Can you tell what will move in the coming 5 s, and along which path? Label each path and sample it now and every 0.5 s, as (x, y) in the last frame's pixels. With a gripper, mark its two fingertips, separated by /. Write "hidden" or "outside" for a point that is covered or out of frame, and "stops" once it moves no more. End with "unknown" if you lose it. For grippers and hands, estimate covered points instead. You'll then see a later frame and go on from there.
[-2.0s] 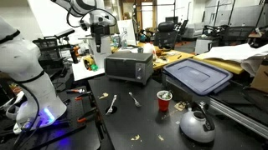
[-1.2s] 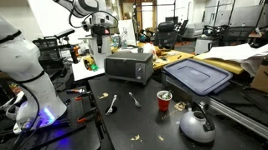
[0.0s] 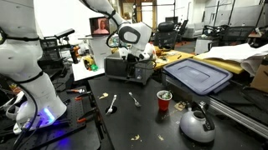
gripper: (128, 79)/(126, 72) (133, 84)/(132, 76) (135, 86)/(132, 76) (135, 84)/(132, 75) (138, 85)/(135, 75) (140, 85)/(137, 75) (141, 86)/(137, 76) (143, 87)/(138, 77) (145, 86)/(139, 77) (151, 77)/(143, 69) (147, 72)/(139, 65)

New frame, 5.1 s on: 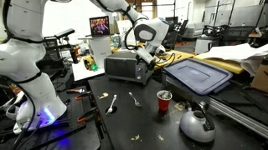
gripper: (146, 72)/(138, 65) (144, 71)/(134, 64) (142, 70)/(132, 65) (141, 71)/(131, 66) (141, 72)/(131, 68) (139, 73)/(134, 71) (139, 73)/(137, 72) (139, 73)/(137, 72) (143, 71)/(141, 70) (149, 69)/(147, 69) (151, 68)/(146, 67)

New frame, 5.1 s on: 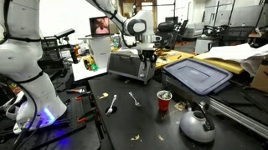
gripper: (152, 67)/(146, 67) (154, 60)/(144, 59) (149, 54)/(140, 52) (144, 55)/(137, 53) (140, 52)/(134, 50) (135, 48)/(128, 46) (132, 49)/(126, 46) (133, 50)/(126, 48) (138, 57)/(131, 54) (146, 56)/(139, 53) (152, 55)/(146, 53)

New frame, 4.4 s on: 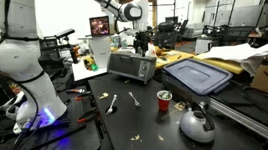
gripper: (144, 56)/(137, 54) (151, 55)/(145, 53) (156, 57)/(151, 55) (160, 58)/(155, 57) (160, 58)/(155, 57) (161, 60)/(155, 59) (160, 61)/(155, 60) (158, 62)/(154, 61) (154, 61)/(150, 60) (153, 61)/(148, 60) (150, 61)/(146, 59)

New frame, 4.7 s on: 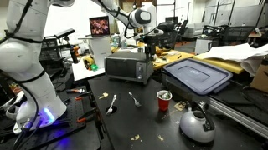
gripper: (152, 61)/(148, 60) (145, 62)/(141, 60) (145, 62)/(142, 59) (152, 58)/(149, 56) (153, 63)/(153, 61) (157, 67)/(157, 65) (157, 63)/(157, 63) (153, 62)/(153, 62) (150, 62)/(150, 62) (147, 63)/(147, 63) (144, 64)/(144, 64)

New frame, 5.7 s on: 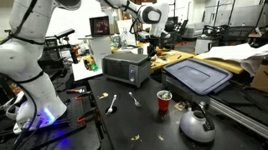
gripper: (149, 61)/(149, 61) (149, 55)/(149, 55) (145, 55)/(145, 55) (140, 58)/(138, 57) (142, 59)/(135, 56) (144, 59)/(134, 56) (141, 61)/(131, 58) (137, 66)/(127, 62) (135, 68)/(126, 63) (135, 69)/(125, 65) (134, 70)/(125, 66)

